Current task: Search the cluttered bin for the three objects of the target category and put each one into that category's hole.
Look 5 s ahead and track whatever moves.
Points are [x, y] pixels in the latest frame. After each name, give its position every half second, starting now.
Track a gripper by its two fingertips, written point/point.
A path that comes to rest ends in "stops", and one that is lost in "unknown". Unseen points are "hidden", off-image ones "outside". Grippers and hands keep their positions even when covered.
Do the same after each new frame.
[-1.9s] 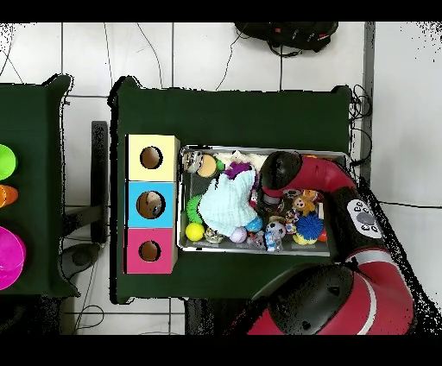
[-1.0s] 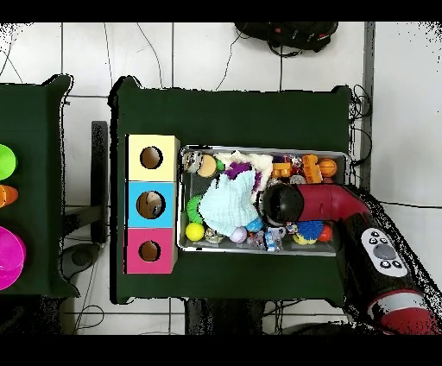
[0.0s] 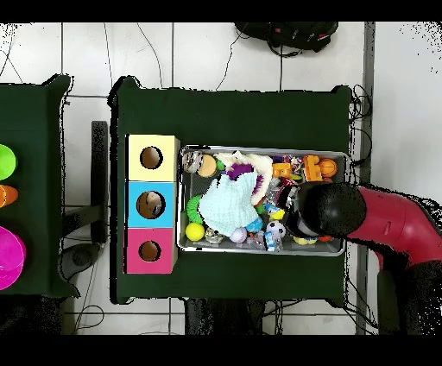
gripper: [292, 199]/[307, 204] [288, 191]/[303, 196] [273, 182]/[286, 186] [260, 184]/[273, 189] [261, 185]/[273, 190] [279, 186]/[291, 192] [299, 193]/[312, 200] [294, 185]/[308, 190] [286, 182]/[299, 187] [279, 188]/[292, 192] [282, 193]/[294, 197]

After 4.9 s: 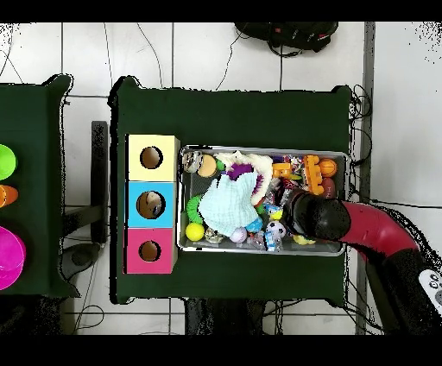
gripper: [282, 193]/[294, 197] [279, 194]/[292, 198] [272, 190]/[284, 193] [268, 191]/[280, 194] [275, 194]/[275, 194] [276, 196]/[276, 196] [278, 195]/[278, 195] [275, 194]/[288, 197] [276, 194]/[288, 197] [285, 201]/[296, 205] [294, 220]/[305, 225]

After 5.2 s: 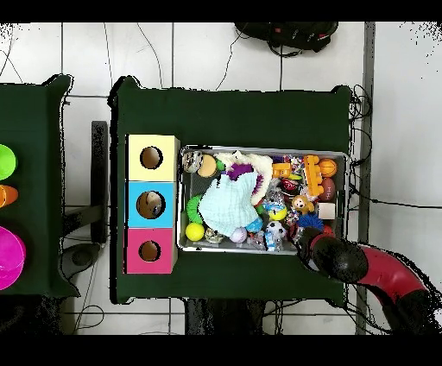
wrapped blue and white toy: [273, 240] [265, 240] [256, 241] stops
wrapped grey toy: [258, 240] [251, 240] [243, 240] stops
gripper: [290, 225]/[301, 229] [272, 224]/[283, 226] [262, 219]/[273, 221] [264, 219]/[275, 221] [268, 225]/[279, 227] [274, 226]/[287, 230] [260, 218]/[273, 221] [257, 210]/[270, 213] [266, 203]/[278, 207] [271, 200]/[283, 205] [277, 194]/[288, 199]

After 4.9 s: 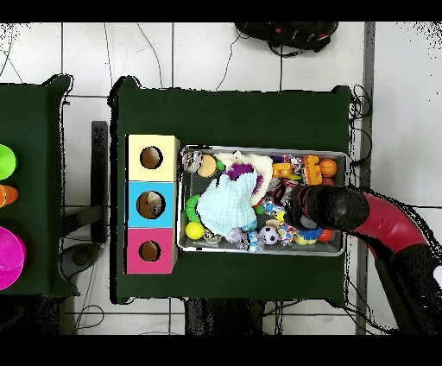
gripper: [274, 197]/[285, 202] [281, 190]/[292, 195] [281, 175]/[293, 181] [268, 170]/[279, 175] [266, 173]/[277, 178] [278, 179]/[289, 184] [296, 190]/[307, 195] [291, 196]/[302, 201] [280, 195]/[291, 199] [270, 205]/[281, 209] [268, 216]/[278, 220]

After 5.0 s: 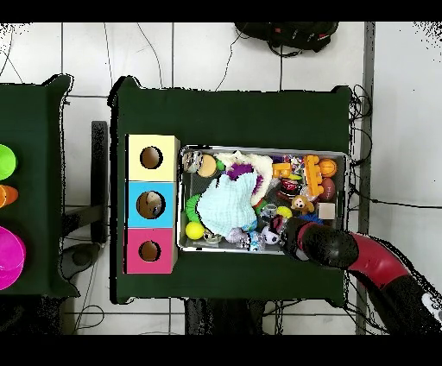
wrapped blue and yellow toy: [269, 213] [272, 216] [272, 217] [271, 219] [268, 220] [268, 221] [270, 221] [272, 220] stops
gripper: [271, 219]/[281, 223] [276, 220]/[285, 225] [276, 219]/[286, 223] [274, 216]/[284, 220] [265, 214]/[275, 218] [264, 214]/[275, 218] [267, 213]/[277, 217] [279, 215]/[291, 219] [278, 208]/[291, 212] [277, 194]/[288, 198] [276, 188]/[286, 193]

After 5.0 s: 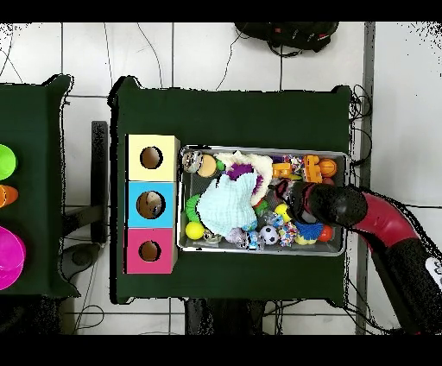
gripper: [276, 188]/[286, 193] [274, 185]/[284, 190] [276, 185]/[286, 190] [275, 190]/[286, 195] [259, 201]/[271, 205] [247, 209]/[258, 212] [272, 204]/[285, 207] [289, 199]/[302, 200] [265, 201]/[278, 198] [256, 199]/[269, 194] [247, 198]/[259, 190]

